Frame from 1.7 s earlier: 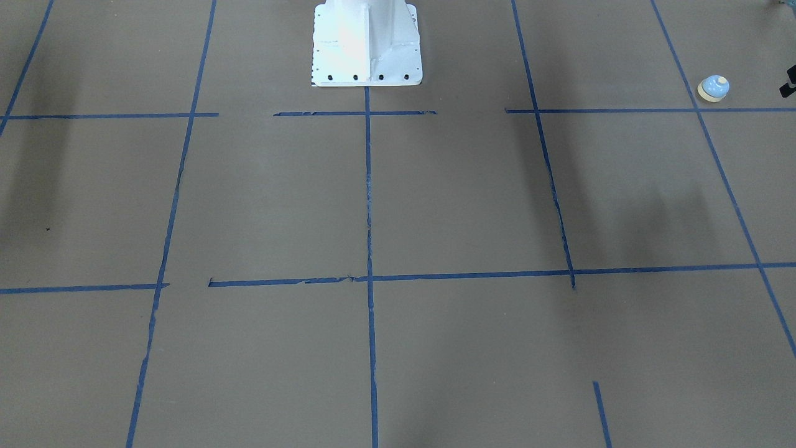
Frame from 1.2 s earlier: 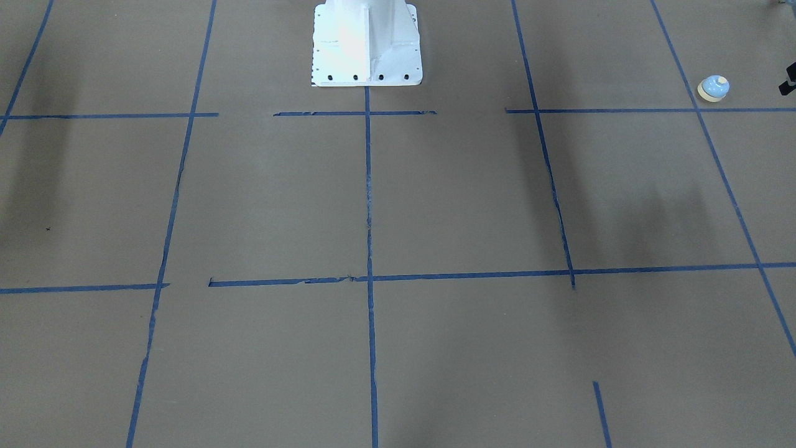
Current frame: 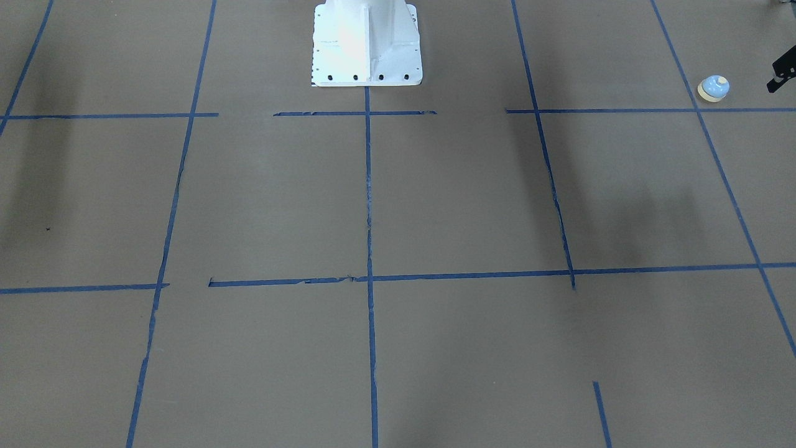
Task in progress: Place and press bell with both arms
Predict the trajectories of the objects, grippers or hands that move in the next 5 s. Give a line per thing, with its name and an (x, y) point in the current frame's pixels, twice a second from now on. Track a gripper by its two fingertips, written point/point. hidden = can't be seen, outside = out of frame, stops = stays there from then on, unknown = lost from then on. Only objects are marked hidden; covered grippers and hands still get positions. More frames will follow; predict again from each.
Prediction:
light blue call bell: (713, 88) (713, 88) (713, 88) (713, 88) (713, 88) (713, 88) (713, 89) (713, 90) (714, 92) (715, 102) (706, 117)
robot's left gripper: outside/(771, 90) (790, 94)/(750, 89) (767, 92)/(731, 85) (748, 89)/(714, 81) (737, 90)/(703, 81) (736, 92)/(701, 84) (736, 94)/(701, 86) (734, 97)/(701, 89) (726, 99)/(701, 92) (727, 106)/(701, 99) (718, 123)/(691, 119)

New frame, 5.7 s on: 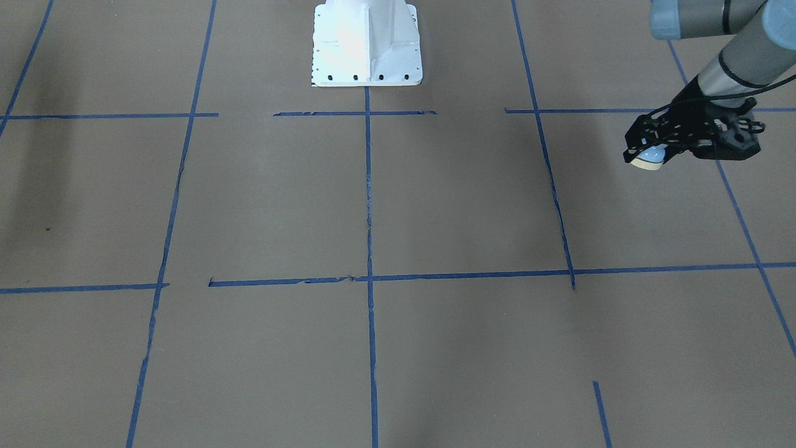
light blue call bell: (649, 156) (528, 179) (437, 201) (411, 220) (384, 238) (374, 246) stops
robot's left gripper: (659, 160)/(629, 159) (537, 175)/(505, 177) (441, 201)/(411, 208) (394, 227)/(365, 236) (394, 234)/(353, 241) (401, 231)/(355, 235) (509, 229)/(459, 225) (683, 224)/(630, 213) outside/(773, 174) outside outside
robot's right gripper: outside outside outside outside outside outside outside outside (33, 163)/outside (168, 164)/(117, 172) (313, 180)/(264, 183)

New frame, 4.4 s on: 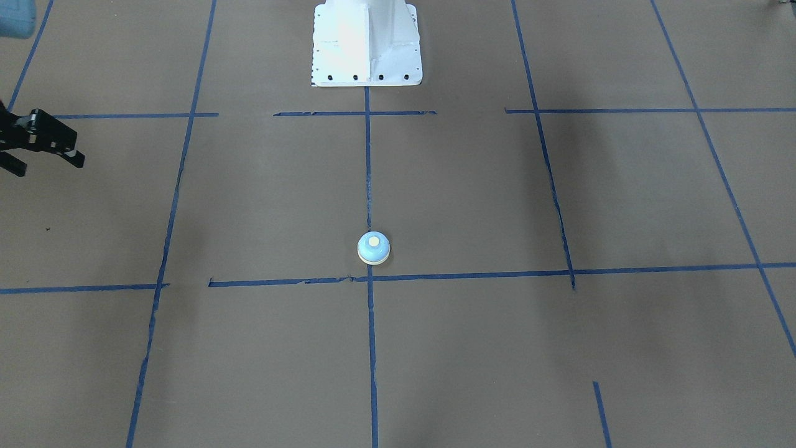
robot's right gripper: (129, 166)/(76, 174) (282, 171)/(233, 176) (368, 213)/(335, 212) (371, 241)/(371, 241) (373, 241)/(373, 241) (373, 240)/(373, 240) (375, 245)/(374, 245) (299, 290)/(251, 291) (119, 295)/(62, 308) outside outside

